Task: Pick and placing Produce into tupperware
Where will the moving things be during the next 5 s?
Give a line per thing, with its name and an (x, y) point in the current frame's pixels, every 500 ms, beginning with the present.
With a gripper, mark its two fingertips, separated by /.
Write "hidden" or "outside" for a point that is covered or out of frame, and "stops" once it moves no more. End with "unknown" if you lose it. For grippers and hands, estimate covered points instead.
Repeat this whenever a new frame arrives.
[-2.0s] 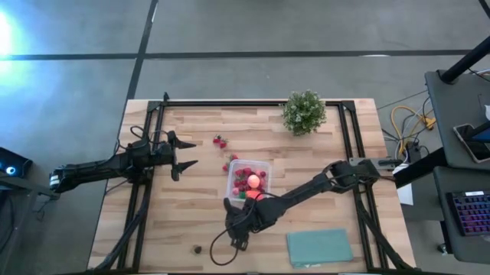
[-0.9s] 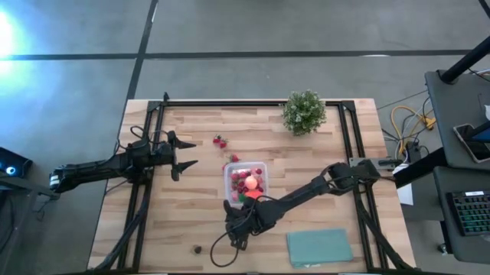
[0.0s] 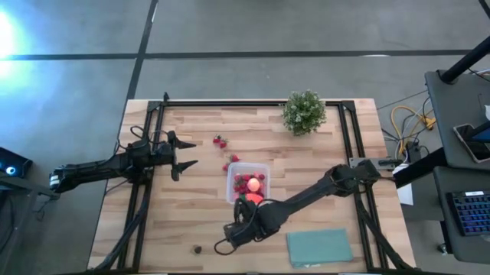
robot's left gripper: (196, 147)/(198, 160) (196, 147)/(198, 160) (196, 147)/(198, 160) (196, 147)/(198, 160) (196, 147)/(198, 160) (194, 140)/(196, 149) (192, 135)/(192, 144) (202, 134)/(203, 147) (212, 138)/(215, 149) (211, 151)/(209, 164) (216, 180)/(211, 193)
robot's right gripper: (238, 229)/(249, 226) (235, 224)/(246, 224) (230, 223)/(238, 222) (235, 221)/(244, 218) (228, 218)/(235, 211) (235, 188)/(241, 178) (233, 152)/(234, 145) (286, 135)/(286, 128) (303, 136)/(303, 129) (317, 144)/(315, 136) (318, 148)/(316, 140)

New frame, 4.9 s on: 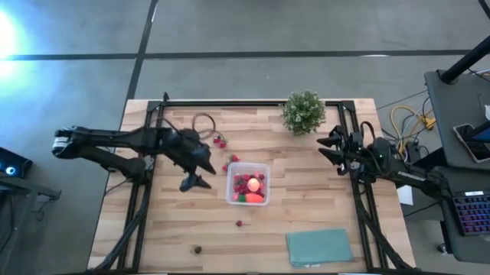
robot's left gripper: (215, 172)/(210, 185) (219, 200)/(212, 213) (207, 212)/(202, 227) (217, 233)/(205, 249) (219, 231)/(205, 245) (236, 245)/(226, 254) (236, 234)/(228, 241) (222, 200)/(223, 216) (235, 216)/(233, 232) (243, 220)/(241, 236) (244, 220)/(243, 230)

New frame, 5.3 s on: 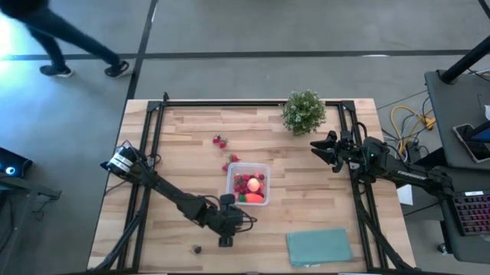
robot's left gripper: (243, 219)/(243, 228) (244, 217)/(244, 226) (248, 220)/(247, 229) (241, 223)/(239, 232) (243, 221)/(242, 230) (248, 233)/(246, 242) (255, 232)/(254, 241) (252, 229)/(251, 238) stops

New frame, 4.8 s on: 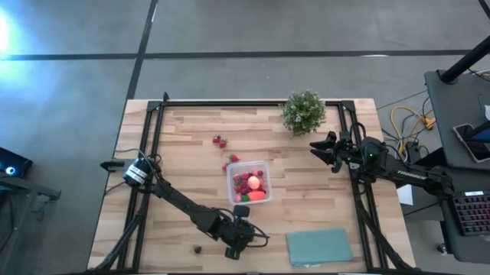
red cherry: hidden hidden (263, 209) (257, 181) (253, 174) stops
robot's left gripper: (253, 232)/(252, 236) (252, 232)/(251, 237) (262, 217)/(262, 220) (246, 176)/(247, 179) (228, 189)/(231, 201) (188, 239)/(195, 249) (196, 247)/(205, 256) (195, 246)/(204, 254) (196, 248)/(205, 256) (199, 251)/(202, 254) (228, 199)/(230, 203)

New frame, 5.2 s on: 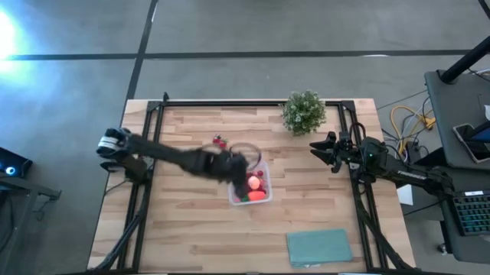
red strawberry: hidden hidden (226, 167) (226, 167) (226, 167) hidden (227, 167) (235, 177) (240, 182) (237, 186) (237, 186)
robot's left gripper: (245, 174)/(248, 178) (239, 167)/(244, 176) (223, 151)/(224, 161) (225, 160)/(226, 170) (231, 161)/(233, 171) (231, 165)/(232, 171) (224, 149)/(226, 156) (243, 169)/(244, 176) (242, 174)/(246, 183) (221, 157)/(225, 168) (218, 154)/(224, 162)

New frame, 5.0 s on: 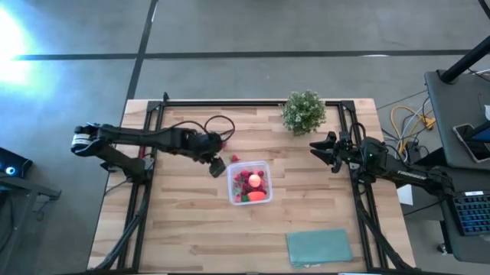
red strawberry: (234, 158) (234, 158) (234, 158) (234, 158) hidden hidden (246, 161) (247, 170) (253, 170) stops
robot's left gripper: (218, 154)/(224, 162) (222, 143)/(221, 155) (228, 147)/(225, 158) (237, 151)/(233, 162) (236, 154)/(233, 164) (234, 151)/(233, 156) (246, 155)/(245, 162) (244, 160)/(244, 169) (227, 136)/(230, 150) (212, 136)/(222, 142) (218, 138)/(227, 145)

